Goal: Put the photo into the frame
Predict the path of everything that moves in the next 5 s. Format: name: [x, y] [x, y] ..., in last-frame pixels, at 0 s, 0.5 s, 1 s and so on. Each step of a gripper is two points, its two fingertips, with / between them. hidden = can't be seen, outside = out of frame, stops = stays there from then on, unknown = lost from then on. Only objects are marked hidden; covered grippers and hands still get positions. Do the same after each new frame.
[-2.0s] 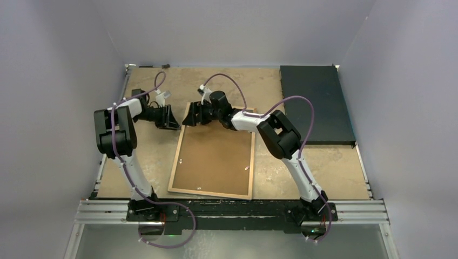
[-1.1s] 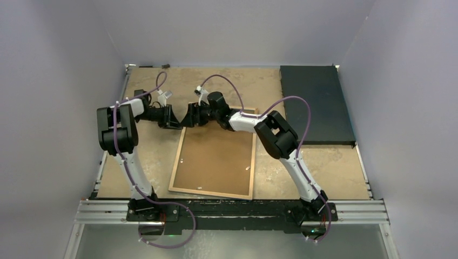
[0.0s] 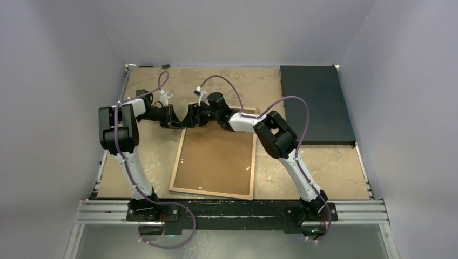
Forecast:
robot's left gripper: [184, 127]/[185, 127] [184, 127]/[185, 127] [184, 128]/[184, 128] [181, 128]/[183, 128] [176, 144]/[179, 144] [180, 147]/[181, 147] stops
robot's right gripper: [180, 127]/[188, 124] [180, 128]/[187, 125] [180, 129]/[186, 126] [179, 133]/[190, 127] [185, 168]/[194, 161] [177, 169]/[185, 162] [176, 168]/[184, 162] [177, 168]/[183, 162] [177, 169]/[183, 162] [178, 168]/[184, 161] [177, 163]/[184, 156]

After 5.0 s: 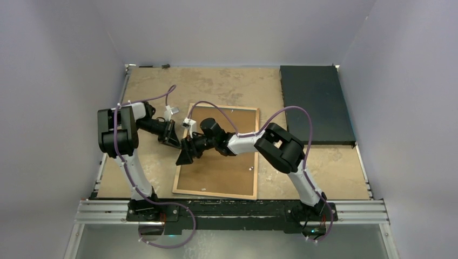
blue picture frame with photo: [219, 150] [220, 150] [220, 150] [220, 148] [221, 146] [222, 144] [222, 144] [222, 144] [223, 141] [215, 141] [213, 141]
robot's left gripper: [181, 147]/[182, 147] [182, 147]/[182, 147] [182, 147]/[182, 146] [182, 147]/[183, 146] [184, 137]/[185, 136] [177, 139]/[180, 141] [180, 152]/[184, 156] [181, 152]/[184, 155] [182, 140]/[185, 142] [181, 119]/[184, 121] [144, 110]/[149, 112]
robot's right gripper: [177, 163]/[184, 156] [179, 164]/[185, 157] [180, 168]/[184, 162] [180, 167]/[183, 162] [182, 158]/[190, 149] [208, 166]/[215, 156] [214, 106]/[230, 100] [229, 96]/[245, 94] [239, 106]/[254, 106] [246, 124]/[263, 128] [233, 114]/[251, 116]

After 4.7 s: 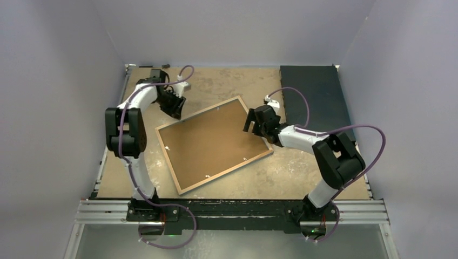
robot's left gripper: [175, 115]/[180, 118] [147, 131]/[151, 133] [157, 136]/[160, 137] [160, 136]/[161, 136] [160, 136]/[161, 136] [161, 135]/[162, 135] [161, 135]/[162, 135] [155, 129]/[161, 129] [154, 128]/[160, 129] stops
robot's right gripper: [247, 126]/[264, 130] [196, 119]/[212, 115] [165, 144]/[173, 134] [163, 152]/[170, 143] [163, 154]/[169, 145] [163, 157]/[168, 148] [162, 155]/[169, 144] [195, 158]/[202, 142] [214, 173]/[213, 155] [215, 180]/[212, 163] [215, 180]/[213, 170]

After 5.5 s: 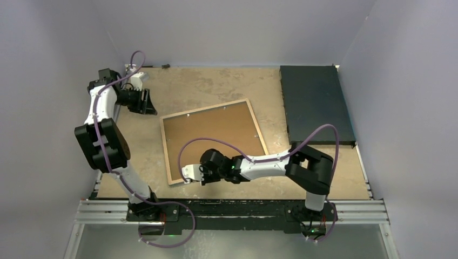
blue picture frame with photo: [213, 139] [210, 134] [209, 120] [209, 118] [208, 117] [208, 113] [206, 107] stops
robot's left gripper: [151, 111]/[157, 112] [151, 121]/[157, 129] [155, 131]/[157, 144] [161, 129]/[161, 144] [166, 126]/[164, 139] [164, 123]/[164, 129] [163, 115]/[164, 119] [161, 111]/[162, 115] [162, 112]/[163, 116] [161, 111]/[162, 115] [143, 81]/[158, 103]
robot's right gripper: [205, 174]/[205, 173] [196, 168]/[196, 167] [186, 144]/[186, 143] [184, 140]/[184, 140] [184, 138]/[184, 137] [183, 132]/[183, 131] [187, 122]/[190, 102] [205, 122]/[205, 99] [206, 120]/[205, 103] [205, 112]/[204, 107] [199, 103]/[200, 98]

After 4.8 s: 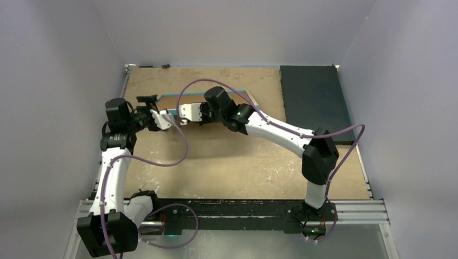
blue picture frame with photo: [204, 104] [201, 108] [207, 95] [218, 83] [230, 80] [238, 83] [230, 116] [227, 126] [218, 127] [217, 129] [217, 131]
robot's left gripper: [157, 95]/[165, 114] [133, 80]/[151, 98] [121, 72]/[142, 81] [121, 82]/[142, 89] [123, 83]/[143, 90] [128, 88]/[145, 91] [129, 101]/[147, 104] [143, 120]/[161, 123] [144, 122]/[163, 125] [144, 121]/[162, 125] [153, 128]/[171, 132]
robot's right gripper: [204, 111]/[204, 106] [198, 107]/[199, 102] [196, 95]/[198, 91] [216, 61]/[219, 59] [236, 51]/[239, 50] [248, 55]/[251, 55] [251, 96]/[254, 97] [253, 110]/[256, 112] [244, 115]/[247, 116] [245, 119]/[259, 125] [270, 107]/[288, 113]

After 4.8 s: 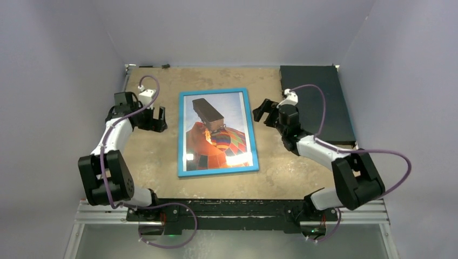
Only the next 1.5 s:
robot's left gripper: [148, 122]/[167, 126] [156, 126]/[174, 129] [156, 120]/[175, 123] [157, 120]/[177, 122]
robot's right gripper: [255, 111]/[272, 115] [295, 107]/[312, 116] [306, 118]/[324, 126] [300, 112]/[319, 117]

